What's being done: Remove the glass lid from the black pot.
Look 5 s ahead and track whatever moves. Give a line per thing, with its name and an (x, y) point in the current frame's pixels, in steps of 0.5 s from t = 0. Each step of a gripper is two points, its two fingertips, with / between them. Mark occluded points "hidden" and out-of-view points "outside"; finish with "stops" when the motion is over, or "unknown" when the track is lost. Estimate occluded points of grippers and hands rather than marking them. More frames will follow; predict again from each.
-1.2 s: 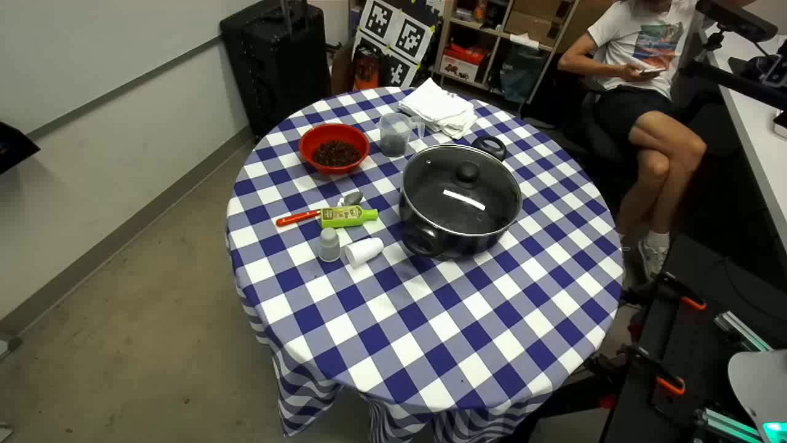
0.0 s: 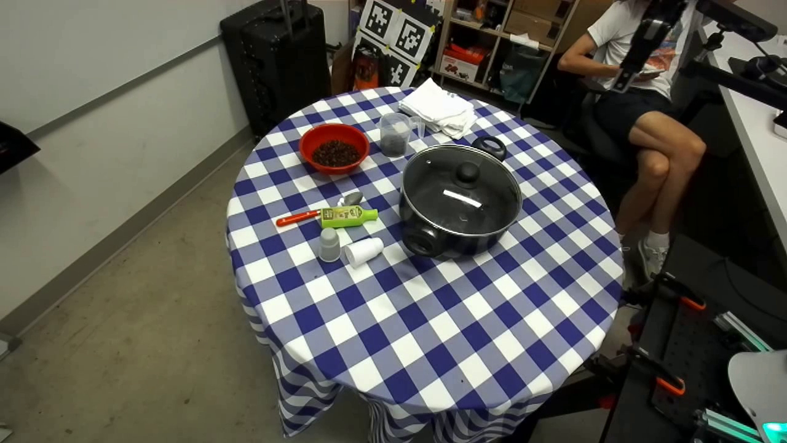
glass lid with black knob: (461, 190) (461, 190) (461, 190) (461, 190) (461, 190) (461, 190) (461, 190) (461, 190) (460, 178) (486, 112) (565, 75)
gripper: (637, 55)/(618, 87) (550, 63)/(536, 97) (494, 109)/(485, 139) (484, 140)/(477, 168) (479, 157)/(474, 185) (474, 161)/(469, 187) (472, 161)/(466, 185) (472, 166)/(467, 181) (471, 164)/(468, 177) (484, 87)/(478, 99) (583, 47)/(575, 57)

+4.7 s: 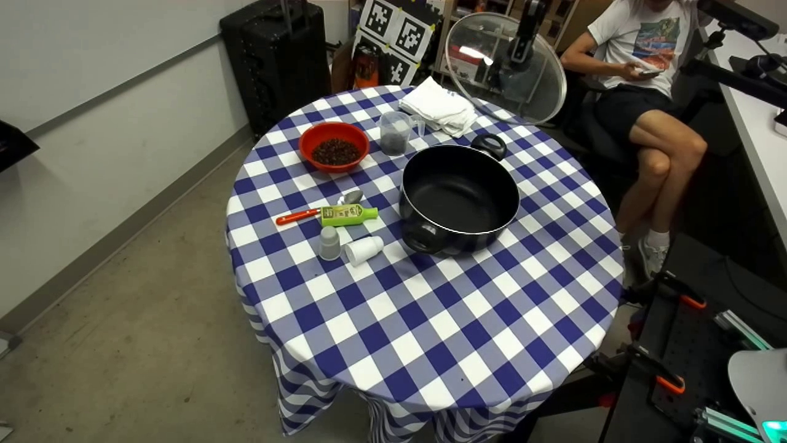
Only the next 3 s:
glass lid with black knob: (505, 68) (596, 89) (607, 140) (579, 167) (556, 181) (550, 186) (548, 189)
gripper: (524, 49)/(517, 61) (624, 71)/(614, 81) (622, 123)/(614, 133) (591, 151)/(585, 162) (565, 166)/(561, 176) (558, 170)/(556, 181) (561, 146)/(559, 166)

